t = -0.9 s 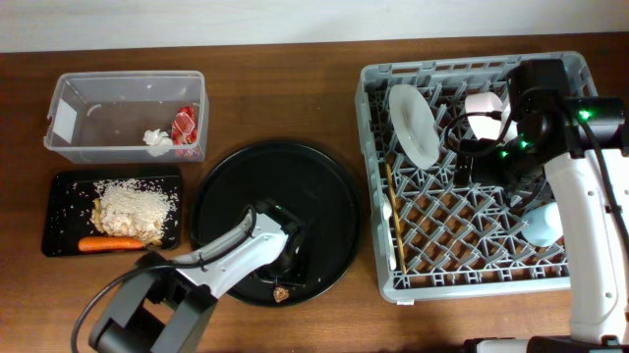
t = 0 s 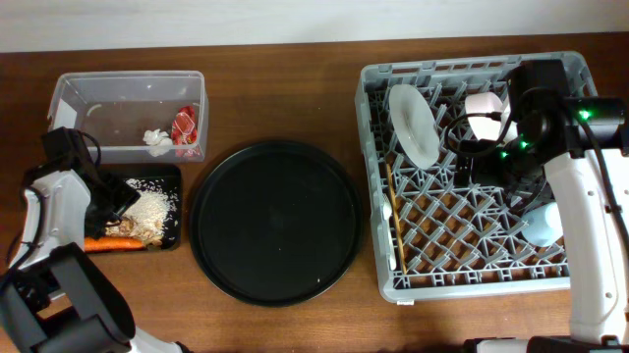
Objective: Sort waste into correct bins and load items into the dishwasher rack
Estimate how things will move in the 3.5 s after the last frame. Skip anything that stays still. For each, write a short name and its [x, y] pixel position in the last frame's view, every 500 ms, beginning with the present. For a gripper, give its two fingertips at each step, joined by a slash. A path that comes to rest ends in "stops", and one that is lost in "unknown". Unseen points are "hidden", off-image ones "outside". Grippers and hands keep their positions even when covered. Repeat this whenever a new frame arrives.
robot's left gripper: [108, 229]/[132, 205] [180, 213]/[234, 206] [141, 266]/[196, 247] [140, 267]/[195, 247] [140, 267]/[195, 248] [142, 254]/[197, 239] [171, 223]/[225, 226] [171, 223]/[225, 226]
robot's right gripper: [459, 179]/[516, 189] [436, 183]/[487, 184] [462, 246]/[520, 244] [459, 227]/[518, 220] [442, 215]/[494, 211] stops

